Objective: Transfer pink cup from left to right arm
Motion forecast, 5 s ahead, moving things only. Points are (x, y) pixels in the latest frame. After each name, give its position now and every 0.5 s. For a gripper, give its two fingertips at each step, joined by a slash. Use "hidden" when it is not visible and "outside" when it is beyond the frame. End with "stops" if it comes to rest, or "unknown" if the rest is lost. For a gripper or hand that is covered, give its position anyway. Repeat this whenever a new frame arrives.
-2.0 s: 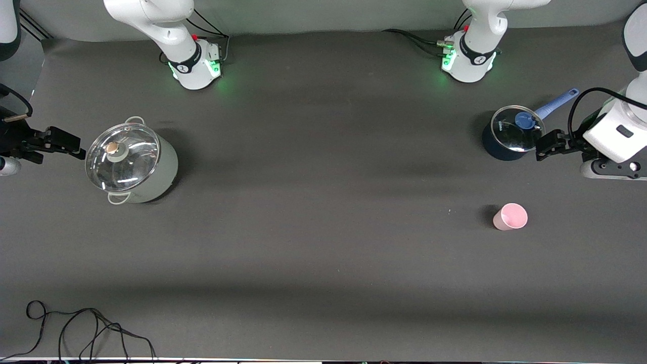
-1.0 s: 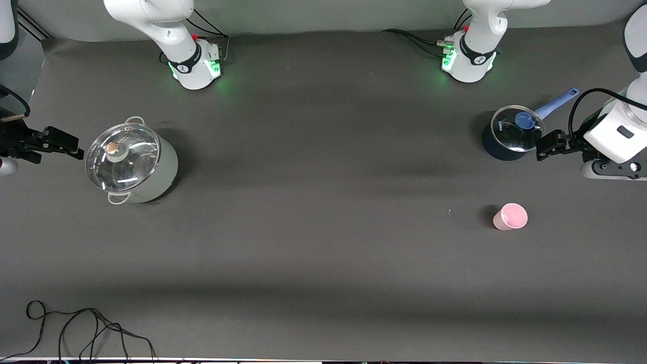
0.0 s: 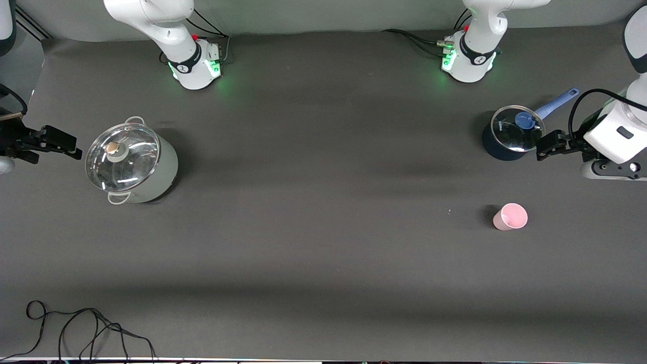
robot's left gripper: (539, 157)/(582, 158) (539, 154)/(581, 157) (581, 138)/(619, 158) (619, 134)/(646, 165) (612, 160)/(628, 193) (568, 187)/(579, 217) (536, 193)/(546, 220) (514, 197)/(524, 223) (512, 204)/(524, 230) (505, 210)/(517, 236) (500, 213)/(512, 239)

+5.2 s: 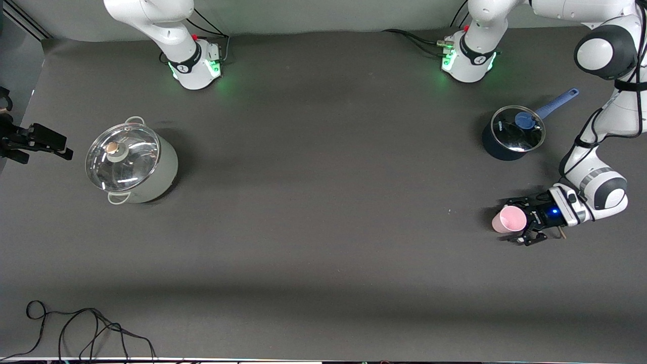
pink cup: (510, 219) (511, 223) (488, 245) (465, 267) (421, 286) (364, 283) (310, 260) (285, 236) (260, 213) (255, 209) (255, 209)
robot's left gripper: (497, 214)/(509, 239) (493, 219)/(501, 238) (482, 230)/(490, 249) (448, 262)/(457, 285) (394, 284)/(405, 309) (343, 282)/(356, 308) (287, 257)/(302, 282) (259, 233)/(275, 256) (243, 214)/(260, 236) stops
robot's right gripper: (29, 160)/(70, 156) (29, 160)/(70, 156) (30, 160)/(70, 156) (29, 160)/(70, 157) (30, 156)/(70, 153) (29, 155)/(70, 152) (30, 150)/(66, 157) (26, 134)/(50, 156) (68, 135)/(89, 158) (160, 153)/(184, 178) (200, 157)/(225, 183)

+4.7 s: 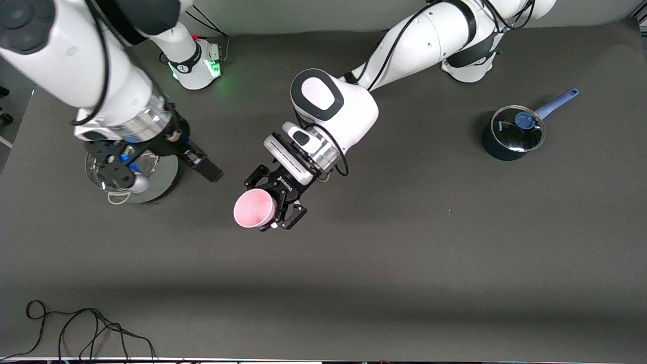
pink cup: (255, 208) (256, 209) (256, 209) (256, 209) (256, 209) (257, 210) (256, 211) (235, 232) (170, 259) (98, 258) (41, 243)
robot's left gripper: (240, 212)/(258, 233) (241, 213)/(259, 234) (241, 213)/(259, 234) (241, 213)/(259, 234) (241, 213)/(258, 234) (243, 215)/(260, 235) (243, 216)/(261, 236) (242, 210)/(269, 239) (249, 219)/(276, 248) (291, 245)/(314, 280) (371, 241)/(386, 285)
robot's right gripper: (190, 153)/(217, 177) (212, 170)/(236, 195) (223, 188)/(246, 213) (229, 197)/(251, 221) (240, 205)/(248, 213) (242, 206)/(244, 208) (242, 206)/(244, 208) (222, 221)/(223, 222) (155, 246)/(155, 247) (80, 251)/(82, 252) (16, 238)/(18, 239)

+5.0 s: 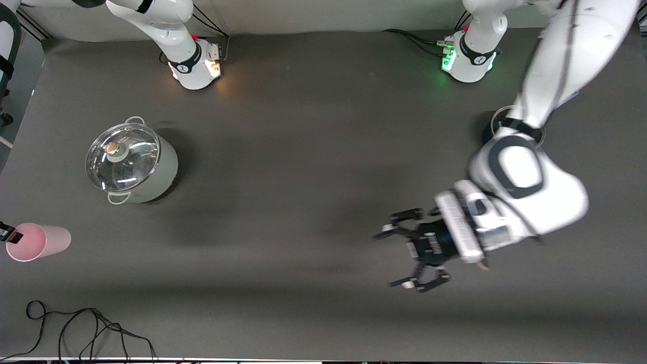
pink cup: (38, 242) (72, 241) (106, 240) (130, 243) (136, 248) stops
robot's left gripper: (376, 240)/(391, 283) (466, 208)/(470, 250) (525, 168)/(530, 208) (563, 143)/(590, 180) (577, 145)/(619, 172) (568, 149)/(613, 161) (551, 146)/(594, 152) (546, 146)/(589, 152) (554, 149)/(599, 152) (558, 151)/(605, 152) (533, 152)/(577, 153)
robot's right gripper: (16, 239)/(18, 239) (47, 231)/(49, 231) (89, 239)/(91, 239) (116, 246)/(118, 246) (121, 251)/(123, 250) (123, 253)/(124, 253) (122, 253)/(125, 253) (113, 251)/(131, 250) (109, 249)/(127, 247) (87, 239)/(108, 236) (42, 187)/(71, 182)

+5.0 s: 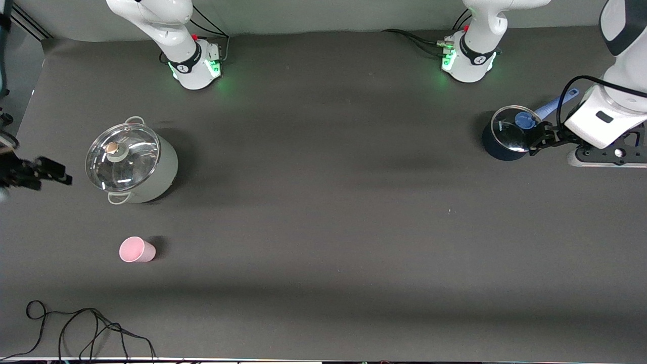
robot's right gripper: (40, 185)/(69, 180) (36, 152)/(67, 150) (51, 149)/(87, 149) (49, 145)/(84, 145) (60, 145)/(95, 145) (47, 152)/(83, 153) (47, 154)/(83, 155) (54, 157)/(90, 160) (53, 157)/(89, 161) (49, 157)/(85, 161) (48, 159)/(86, 160)

